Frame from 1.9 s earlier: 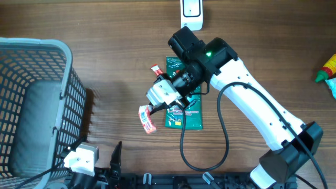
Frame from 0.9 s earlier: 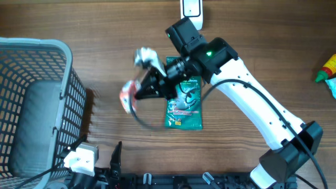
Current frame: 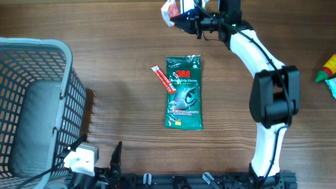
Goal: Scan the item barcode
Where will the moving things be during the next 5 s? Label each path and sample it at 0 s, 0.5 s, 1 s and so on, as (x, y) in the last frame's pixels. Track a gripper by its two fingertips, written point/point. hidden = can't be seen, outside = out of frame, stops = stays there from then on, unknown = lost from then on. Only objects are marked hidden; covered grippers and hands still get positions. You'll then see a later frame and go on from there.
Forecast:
small red and white packet: (170, 12) (193, 5) (183, 11) (234, 33) (284, 56) (315, 69) stops
green 3M gloves pack: (184, 92) (184, 92) (184, 92) (184, 92) (184, 92) (184, 92) (184, 92) (184, 92) (184, 92) (184, 92) (190, 96)
robot's right gripper: (171, 21)/(171, 21) (188, 11)/(188, 12) (182, 19)/(182, 19) (263, 19)/(263, 20) (319, 65)/(323, 77) (290, 28)/(306, 52) (165, 70)/(186, 67) (161, 80)/(174, 73) (153, 84)/(164, 73) (163, 81)/(166, 78) (173, 80)/(173, 80)

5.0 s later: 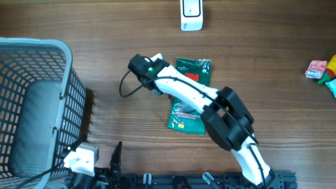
red stick sachet: hidden (185, 108) (190, 108) (188, 93) (191, 63) (199, 21) (210, 5) (250, 15) (290, 25) (319, 54) (319, 54)
robot's right gripper: (173, 80)/(173, 80) (190, 104)/(190, 104) (190, 111)/(190, 111) (191, 100)/(191, 100) (191, 52)/(191, 52) (210, 16)/(210, 16) outside outside (297, 23)/(297, 23) (310, 24)/(318, 44) (202, 53)/(223, 62)

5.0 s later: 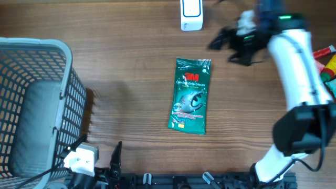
green 3M gloves pack: (190, 96) (190, 96) (190, 96) (190, 96) (191, 97) (203, 110) (203, 110) (198, 113) (185, 119) (172, 125) (163, 125)
robot's right gripper: (202, 53)/(223, 62) (163, 95)/(188, 99) (168, 99)/(194, 104) (177, 101)/(201, 107) (179, 101)/(203, 101) (192, 117)/(216, 117) (183, 97)/(207, 100) (185, 102)/(209, 102) (189, 112)/(207, 110) (175, 120)/(176, 119) (155, 122)/(155, 122)

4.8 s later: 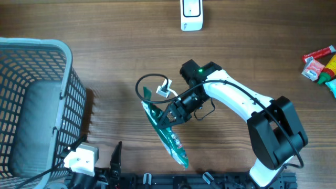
green 3M gloves pack: (164, 129) (160, 119) (156, 109) (161, 99) (170, 90) (175, 86) (175, 86) (178, 82) (181, 81) (183, 81) (176, 88)
robot's left gripper: (88, 134)/(121, 142) (88, 134)/(121, 142) (88, 134)/(121, 142) (84, 127)/(119, 136) (130, 131)/(151, 164) (132, 106)/(137, 107) (166, 94)/(168, 88) (173, 87)/(171, 82) (170, 82)/(170, 81) (171, 86)/(171, 86) (164, 89)/(164, 89)
robot's right gripper: (159, 127)/(159, 126) (157, 114)/(158, 113) (145, 106)/(145, 107) (151, 98)/(151, 99) (169, 80)/(169, 80) (169, 80)/(169, 80) (170, 79)/(170, 80) (174, 74)/(174, 74) (176, 68)/(176, 68) (187, 58)/(189, 64) (182, 72)/(191, 76)

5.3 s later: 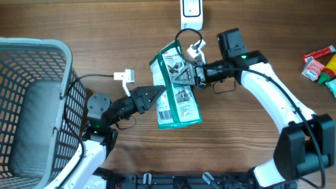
green 3M gloves pack: (175, 87) (178, 86) (196, 84) (197, 82) (199, 67) (202, 26) (191, 6) (222, 14) (283, 45) (299, 64) (293, 62)
robot's left gripper: (164, 88)/(164, 88) (159, 90)/(166, 90) (152, 99)/(163, 93) (149, 109)/(161, 99) stops
robot's right gripper: (173, 81)/(179, 84) (176, 83)/(176, 83) (195, 80)/(195, 80) (195, 81)/(195, 81) (200, 71)/(201, 71) (185, 9)/(186, 9) (182, 8)/(183, 8) (201, 7)/(201, 7) (298, 42)/(298, 42) (281, 20)/(315, 21) (267, 76)/(298, 84)

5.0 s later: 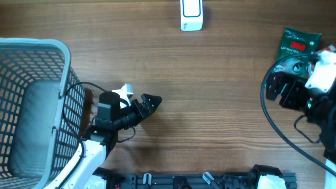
robot's left gripper: (149, 109)/(161, 99) (149, 109)/(161, 99) (149, 109)/(161, 99) (149, 109)/(161, 99) (149, 109)/(161, 99) (149, 109)/(161, 99) (149, 109)/(161, 99) (149, 109)/(161, 99) (148, 109)/(160, 99) (136, 90)/(153, 87) (112, 84)/(137, 87)
robot's right gripper: (267, 76)/(298, 84) (261, 97)/(298, 88) (260, 121)/(307, 102) (236, 106)/(269, 89) (236, 100)/(266, 89) (236, 99)/(264, 94) stops

